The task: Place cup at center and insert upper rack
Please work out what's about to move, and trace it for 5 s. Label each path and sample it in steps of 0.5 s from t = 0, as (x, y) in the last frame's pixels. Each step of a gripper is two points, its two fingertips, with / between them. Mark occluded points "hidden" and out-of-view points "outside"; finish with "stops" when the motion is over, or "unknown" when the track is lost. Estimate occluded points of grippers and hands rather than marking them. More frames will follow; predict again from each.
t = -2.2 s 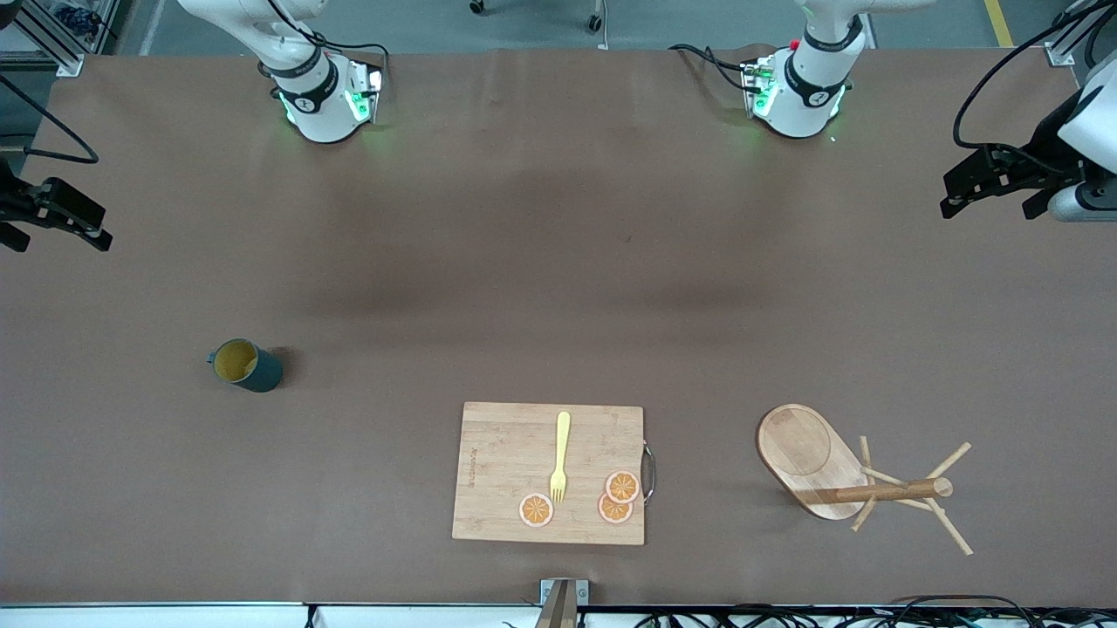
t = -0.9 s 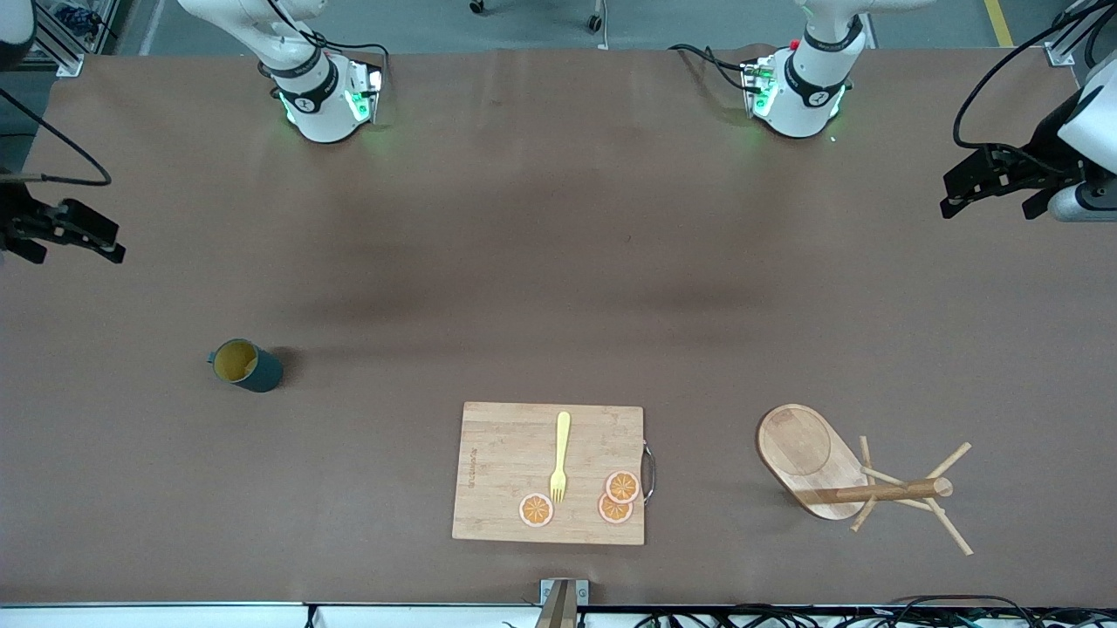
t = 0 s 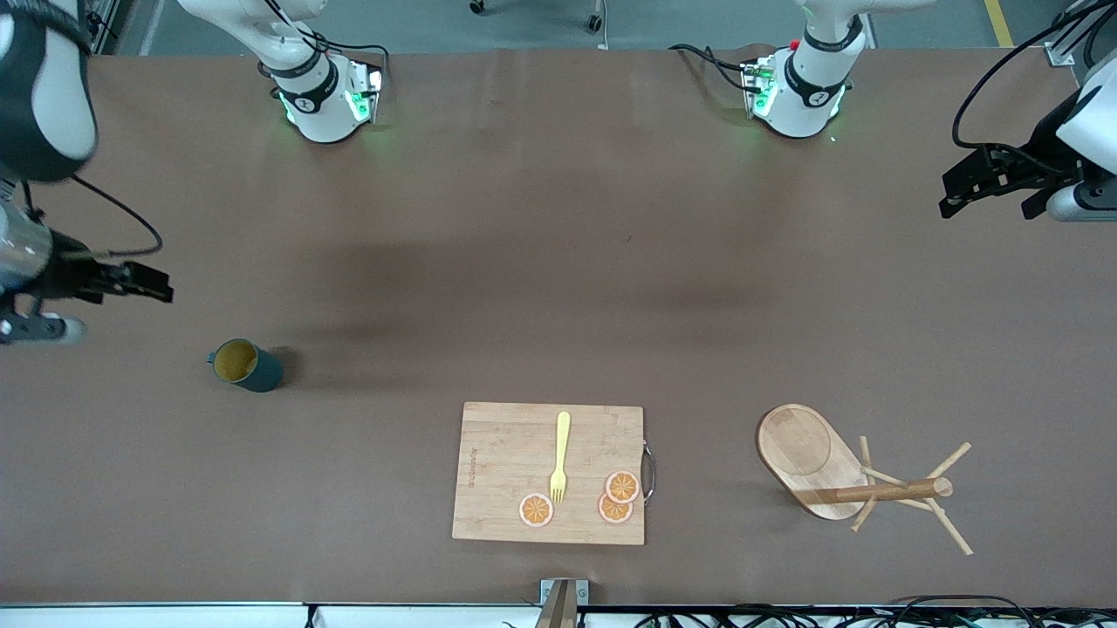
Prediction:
dark teal cup: (246, 365) (246, 365) (246, 365) (247, 365) (255, 365) (279, 365) hidden hidden (582, 269) stops
robot's left gripper: (945, 212)/(1020, 213) (944, 212)/(1020, 213) (944, 212)/(1020, 213) (944, 212)/(1020, 213) (944, 212)/(1020, 213) (944, 212)/(1020, 213) (943, 212)/(1018, 213) (922, 220)/(996, 221) (910, 222)/(981, 224) (908, 225)/(978, 226) (895, 225)/(965, 226)
robot's right gripper: (105, 299)/(169, 298) (165, 364)/(219, 363) (194, 360)/(245, 360) (239, 366)/(286, 364) (260, 360)/(277, 360) (300, 357)/(303, 357) (465, 313)/(467, 313) (553, 270)/(555, 269) (607, 252)/(609, 252) (602, 258)/(609, 257) (579, 254)/(620, 250)

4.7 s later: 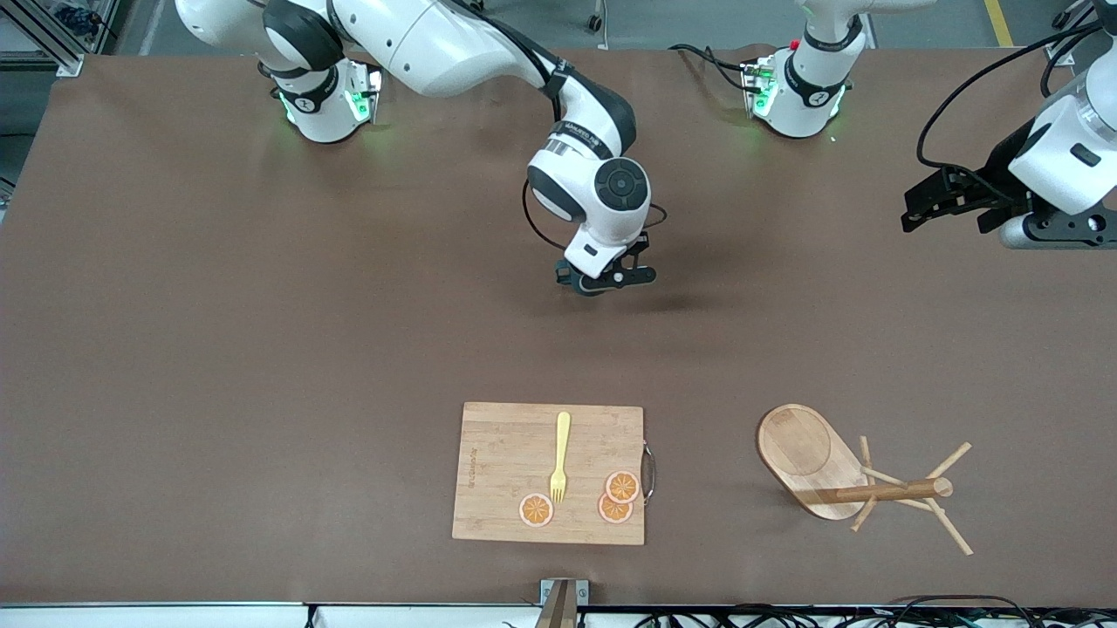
robot's left gripper: (906, 226)/(976, 226) (885, 222)/(955, 226) (804, 201)/(873, 202) (677, 149)/(745, 148) (571, 117)/(634, 115) (514, 131)/(569, 122) (492, 164)/(541, 153) (493, 187)/(539, 176) (515, 219)/(558, 206) (515, 227)/(557, 217) (514, 236)/(557, 228)
robot's right gripper: (595, 258)/(617, 256) (554, 262)/(608, 261) (310, 317)/(376, 321) (122, 311)/(187, 325) outside/(58, 289) outside/(49, 280) outside/(62, 262) (21, 239)/(92, 245) (23, 238)/(96, 240) (16, 237)/(90, 239) (12, 237)/(86, 239)

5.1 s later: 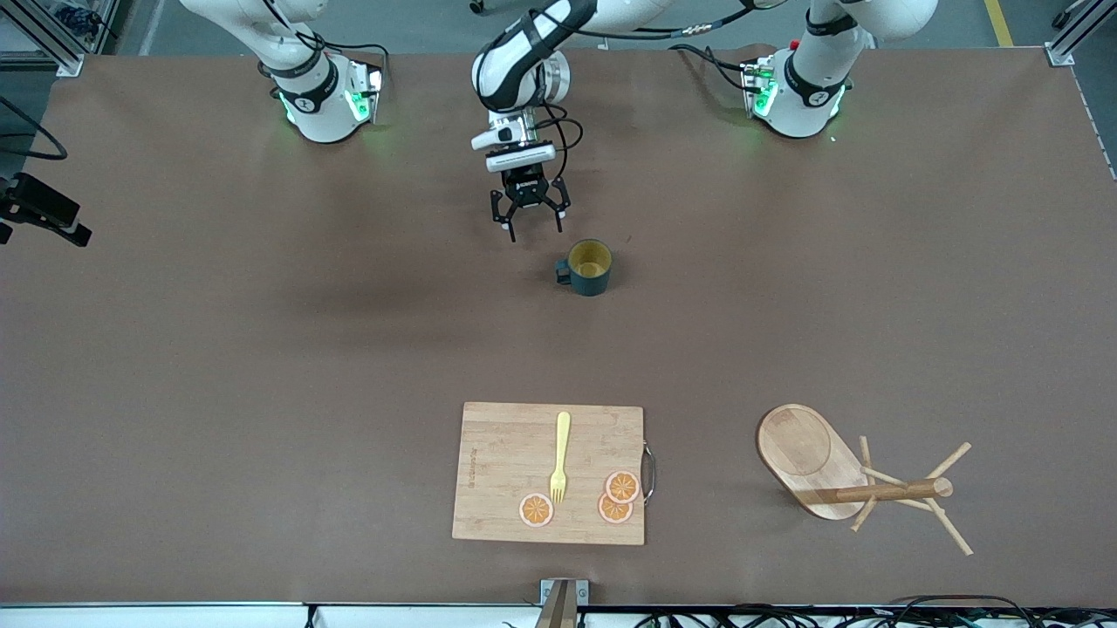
robot's left gripper: (516, 240)/(558, 231) (526, 255)/(562, 247) (529, 261)/(559, 254) (531, 264)/(560, 257) (534, 269)/(563, 261) (538, 274)/(567, 267) (533, 277)/(562, 270) (536, 280)/(559, 275) (543, 284)/(558, 281) stops

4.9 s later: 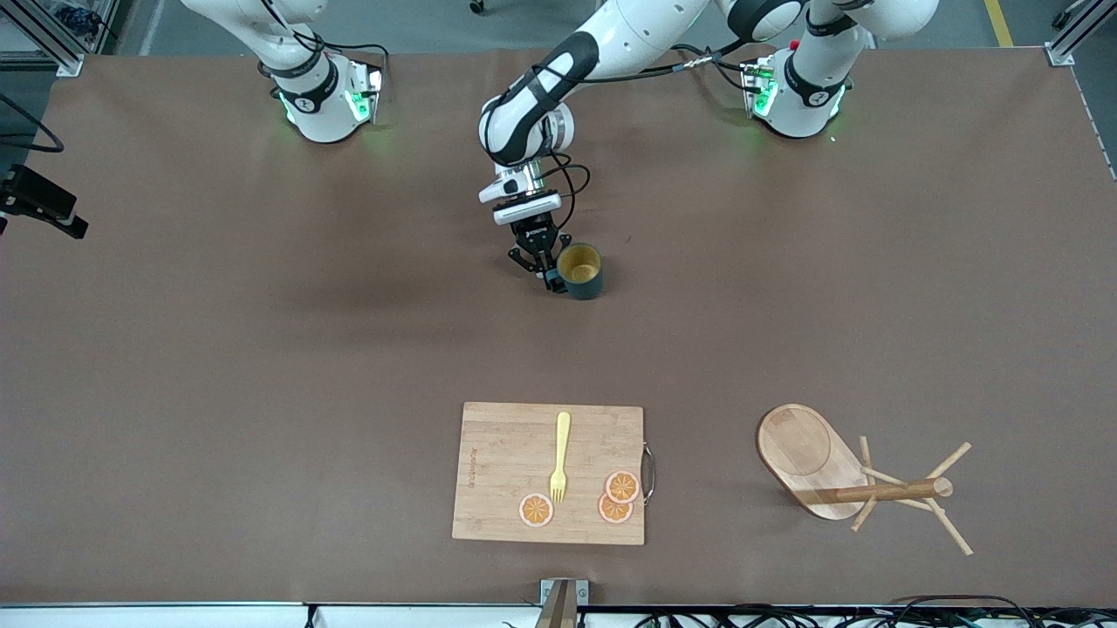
dark teal cup: (578, 270) (576, 262) (591, 261) (648, 289) (705, 321) (763, 365) (786, 404) (802, 437) (813, 458) (834, 464) (855, 469)
robot's left gripper: (551, 288)/(554, 287) (547, 281)/(550, 280) (552, 278)/(555, 276) (579, 293)/(582, 291) (653, 347)/(655, 344) (740, 404)/(741, 401) (780, 445)/(779, 441) (799, 477)/(798, 473) (810, 496)/(809, 492) (842, 505)/(841, 501) (860, 509)/(858, 505)
robot's right gripper: (6, 228)/(81, 231) (9, 229)/(84, 231) (7, 237)/(84, 239) (15, 237)/(92, 237) (17, 238)/(94, 238) (31, 242)/(106, 243) (32, 237)/(107, 237) stops

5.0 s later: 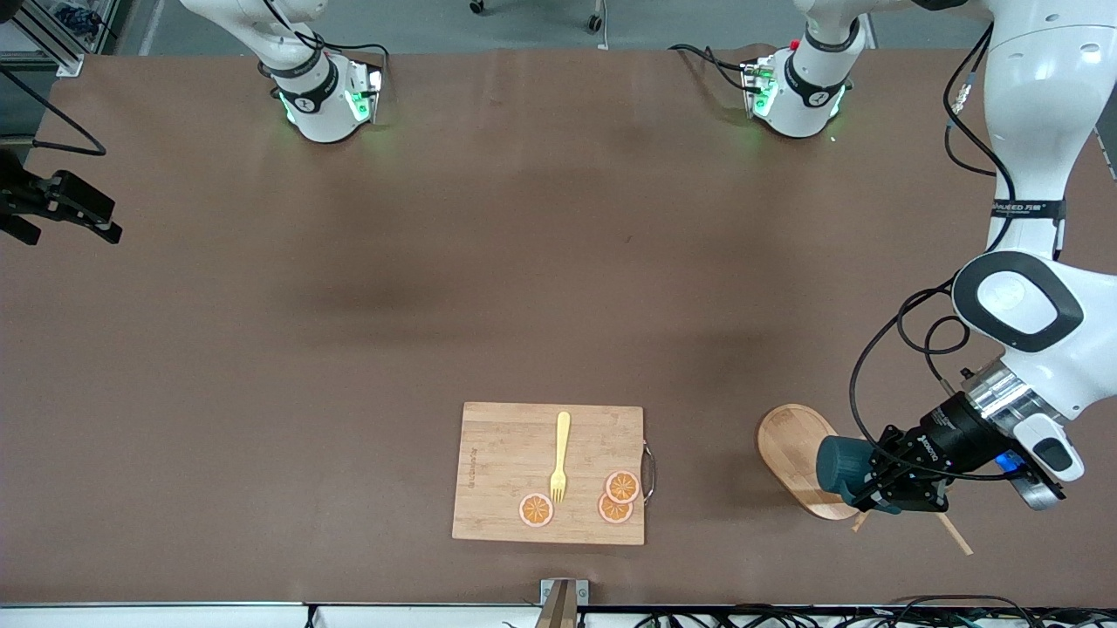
robot's left gripper: (860, 509)/(858, 505) (867, 510)/(866, 507) (884, 524)/(871, 500) (923, 541)/(888, 486) (943, 491)/(925, 443) (942, 360)/(975, 331) (971, 286)/(1029, 278) (950, 237)/(1018, 239) (939, 215)/(1008, 218) (965, 209)/(1038, 210) (972, 211)/(1047, 211)

